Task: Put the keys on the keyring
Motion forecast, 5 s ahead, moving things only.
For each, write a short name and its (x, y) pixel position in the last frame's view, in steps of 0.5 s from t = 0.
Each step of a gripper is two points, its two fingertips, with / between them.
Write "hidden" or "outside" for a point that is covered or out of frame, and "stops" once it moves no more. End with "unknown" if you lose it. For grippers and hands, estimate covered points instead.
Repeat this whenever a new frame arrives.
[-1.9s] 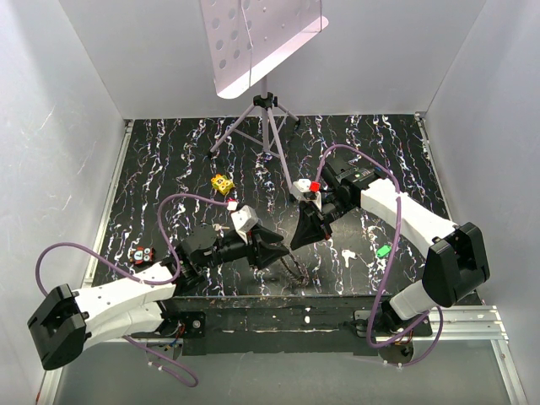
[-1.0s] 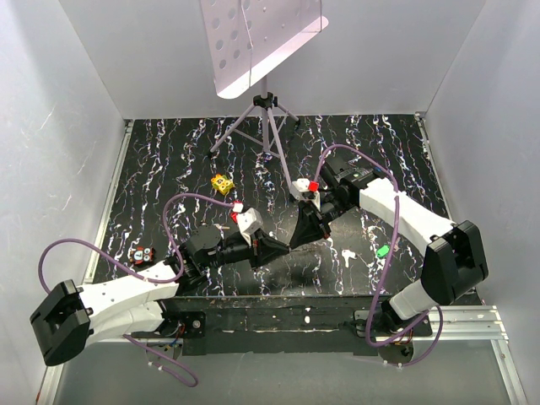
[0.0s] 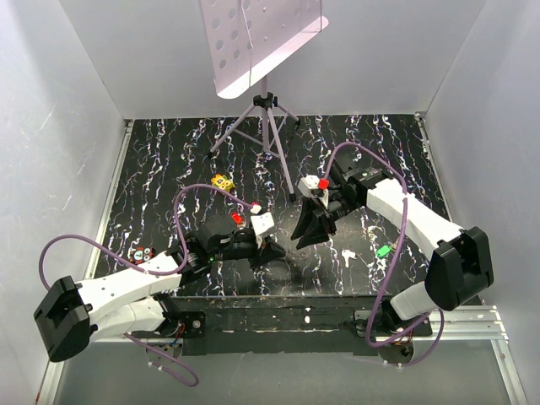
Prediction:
robot's left gripper: (285, 252)/(286, 253) (287, 249)/(288, 251) (287, 250)/(288, 252) (287, 248)/(288, 250) (287, 248)/(288, 250) (287, 248)/(288, 250) (285, 242)/(290, 253) (263, 224)/(281, 248) (279, 242)/(287, 258) (286, 246)/(289, 252) (285, 242)/(290, 253)
robot's right gripper: (295, 247)/(290, 239) (291, 253)/(288, 247) stops

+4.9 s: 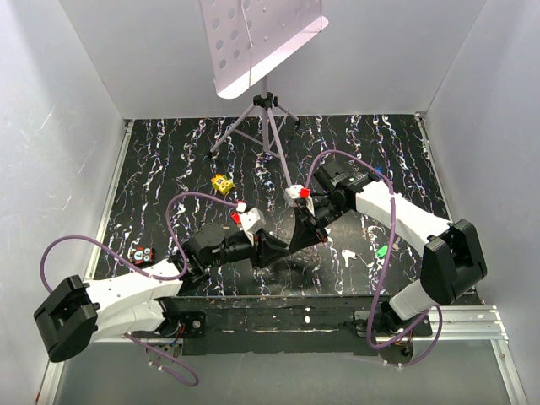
large wire keyring: (295, 264) (294, 269) (291, 269) (289, 269) (288, 269) (286, 269) (289, 269) (283, 264) (277, 260) stops
robot's left gripper: (287, 245)/(290, 252) (278, 236)/(286, 250) (283, 246)/(291, 255) (288, 250)/(290, 254) (288, 250)/(290, 253) (287, 250)/(289, 252) (287, 251)/(287, 252) (280, 247)/(281, 249) (277, 246)/(278, 248) (274, 248)/(274, 250) (273, 246)/(273, 248)
robot's right gripper: (288, 251)/(288, 251) (288, 251)/(288, 251) (288, 251)/(288, 251) (288, 251)/(288, 251) (288, 251)/(288, 251) (288, 251)/(288, 251) (288, 251)/(288, 251) (307, 237)/(303, 225) (332, 243)/(333, 232) (344, 245)/(346, 240) (344, 251)/(347, 246)

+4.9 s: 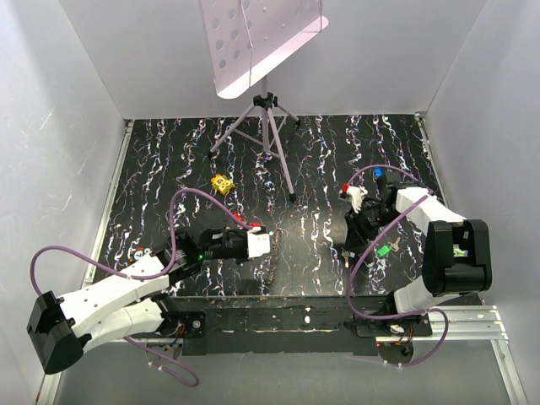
large wire keyring: (274, 258) (274, 259) (273, 259) (273, 259) (273, 259) (273, 258) (275, 253) (278, 241) (281, 233) stops
silver key with black tag: (348, 256) (348, 256) (348, 256) (348, 256) (348, 256) (346, 257) (330, 221) (313, 213) (303, 228) (296, 228) (291, 226)
robot's left gripper: (273, 246)/(273, 248) (273, 246)/(273, 248) (273, 246)/(273, 248) (273, 246)/(273, 248) (272, 246)/(272, 248) (272, 246)/(272, 248) (275, 241)/(275, 243) (279, 223)/(279, 225) (277, 214)/(278, 215) stops
robot's right gripper: (344, 248)/(348, 244) (342, 249)/(345, 244) (341, 249)/(344, 244) (341, 251)/(344, 247) (341, 251)/(343, 248) (342, 251)/(342, 251) (332, 214)/(332, 214) (305, 226)/(305, 226) (303, 234)/(303, 234) (296, 220)/(296, 220) (290, 219)/(290, 219)

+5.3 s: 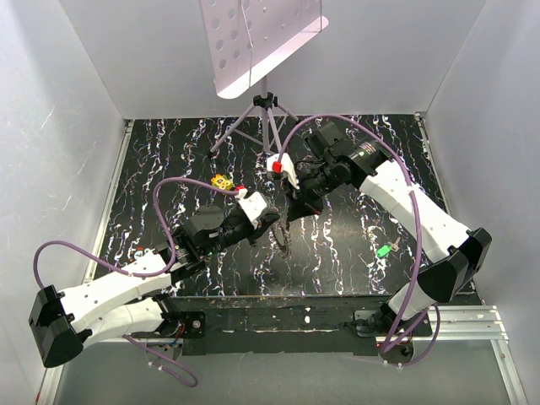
robot's right gripper: (287, 219)/(287, 219) (283, 217)/(283, 217) (282, 213)/(282, 213) (283, 214)/(283, 214) (282, 217)/(282, 217) (281, 218)/(281, 218) (284, 219)/(284, 219) (290, 221)/(289, 214) (293, 217)/(288, 202) (287, 221)/(284, 212) (284, 225)/(283, 222)

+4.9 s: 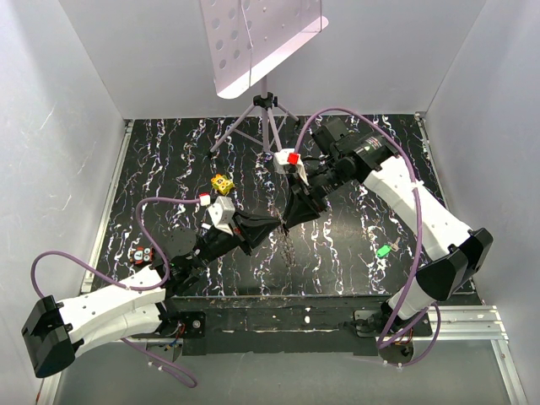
large wire keyring: (285, 239) (284, 240) (283, 241) (276, 233) (279, 241) (279, 244) (279, 247) (278, 248) (276, 250) (277, 249) (279, 246)
robot's left gripper: (279, 218)/(280, 220) (279, 219)/(280, 220) (266, 212)/(280, 234) (276, 220)/(285, 245) (263, 213)/(271, 232) (272, 215)/(277, 229) (275, 221)/(279, 231) (277, 227)/(278, 229) stops

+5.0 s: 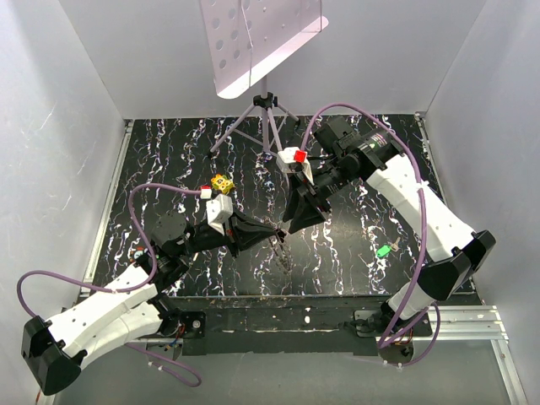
silver key with black tag: (281, 235) (281, 235) (280, 236) (276, 227) (278, 231) (278, 232) (278, 232) (275, 229) (274, 225) (279, 232) (278, 231)
robot's left gripper: (275, 228)/(276, 230) (276, 228)/(276, 230) (276, 228)/(276, 230) (271, 222)/(271, 224) (272, 225)/(273, 227) (274, 226)/(274, 228) (273, 225)/(274, 227) (269, 220)/(270, 222) (269, 218)/(269, 220) (274, 225)/(275, 227) (273, 224)/(274, 226)
robot's right gripper: (287, 231)/(282, 221) (285, 231)/(280, 222) (281, 226)/(281, 226) (284, 234)/(284, 234) (285, 221)/(281, 213) (279, 224)/(276, 219) (278, 225)/(278, 225) (278, 229)/(278, 229) (285, 219)/(282, 211) (282, 225)/(275, 214) (280, 230)/(274, 222)

